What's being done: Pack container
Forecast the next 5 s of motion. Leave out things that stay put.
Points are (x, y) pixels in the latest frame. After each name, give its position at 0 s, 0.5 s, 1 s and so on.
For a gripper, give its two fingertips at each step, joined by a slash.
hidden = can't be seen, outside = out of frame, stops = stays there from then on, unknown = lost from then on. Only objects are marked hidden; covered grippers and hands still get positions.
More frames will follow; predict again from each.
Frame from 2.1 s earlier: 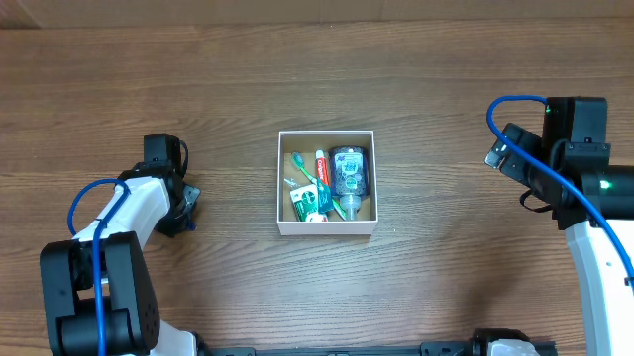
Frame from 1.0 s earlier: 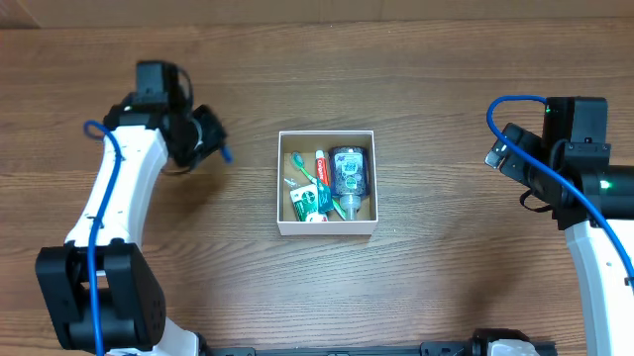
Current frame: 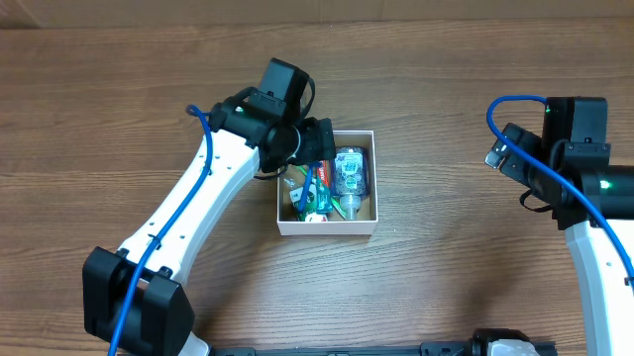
left gripper: (316, 163)/(309, 163) (254, 122)/(235, 144) (219, 121)/(196, 144) stops
right gripper: (498, 166)/(514, 136) (498, 166)/(514, 136) (498, 166)/(514, 136) (499, 166)/(514, 136) (530, 164)/(544, 143) (596, 158)/(605, 157) (562, 168)/(583, 170) (513, 180)/(547, 182) (466, 192)/(514, 194) (461, 196)/(507, 202) (461, 196)/(507, 202)

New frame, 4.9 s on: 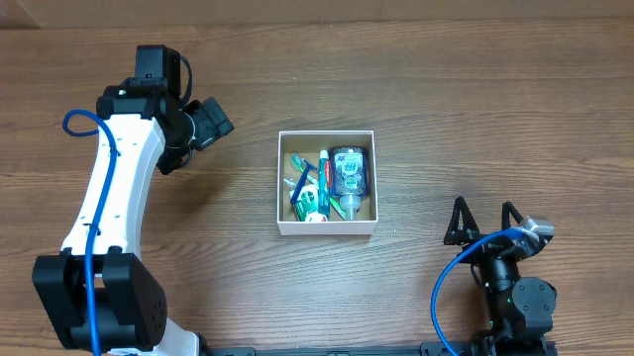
left gripper: (219, 121)/(196, 144) (219, 121)/(196, 144) (121, 160)/(170, 137) (81, 308)/(145, 302) outside outside (107, 251)/(177, 248) (156, 199)/(220, 204) (164, 206)/(224, 208) stops

